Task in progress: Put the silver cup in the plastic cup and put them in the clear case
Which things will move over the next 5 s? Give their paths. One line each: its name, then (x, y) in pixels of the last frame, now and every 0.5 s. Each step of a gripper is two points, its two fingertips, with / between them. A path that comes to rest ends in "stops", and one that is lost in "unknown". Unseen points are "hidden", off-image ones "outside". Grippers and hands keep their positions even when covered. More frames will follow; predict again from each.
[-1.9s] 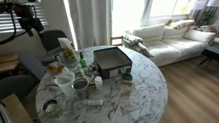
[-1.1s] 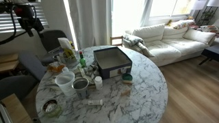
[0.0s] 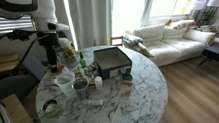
silver cup: (81, 88) (81, 88) (81, 88) (81, 88) (81, 88) (82, 88) (83, 88) (87, 88) (90, 85) (86, 75) (79, 70)
gripper: (56, 72)/(55, 67) (56, 74)/(56, 68) (70, 86)/(71, 76) (76, 95)/(78, 83) (76, 95)/(78, 83) (81, 95)/(84, 83) (85, 96)/(87, 88) (88, 92)/(88, 90) (91, 87)/(91, 87) (89, 75)/(89, 74) (78, 63)/(78, 62)

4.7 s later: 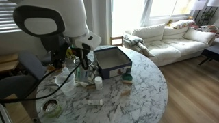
silver cup: (83, 69) (75, 71) (68, 72) (64, 74) (64, 78) (65, 82) (65, 84) (65, 85) (66, 85) (66, 82) (63, 71)
translucent plastic cup: (66, 84) (66, 84) (66, 84) (66, 84) (66, 84) (66, 84) (65, 85) (65, 85) (66, 85) (66, 83) (63, 72)
gripper: (86, 69)/(86, 69) (71, 60)/(71, 60) (64, 68)/(64, 68) (69, 73)/(68, 73) (70, 76)/(66, 70) (71, 79)/(64, 69) (72, 87)/(66, 76) (72, 92)/(68, 84) (70, 91)/(68, 86) (68, 86)/(68, 86) (68, 74)/(67, 73)

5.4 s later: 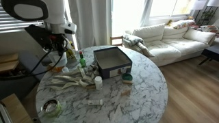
silver cup: (57, 56) (51, 45) (51, 44) (54, 42) (62, 44) (63, 46) (64, 50) (66, 53) (68, 57) stops
translucent plastic cup: (57, 57) (51, 46) (51, 45) (54, 43) (62, 45) (63, 47) (64, 50) (66, 54) (68, 57) stops
gripper: (61, 56)/(60, 55) (55, 46)/(55, 45) (56, 45)/(55, 45) (59, 43)/(58, 43) (67, 46)/(66, 45) (67, 47)/(67, 47) (68, 50)/(67, 49) (69, 51)/(68, 51) (69, 53)/(67, 52) (72, 51)/(65, 49) (73, 42)/(64, 39)

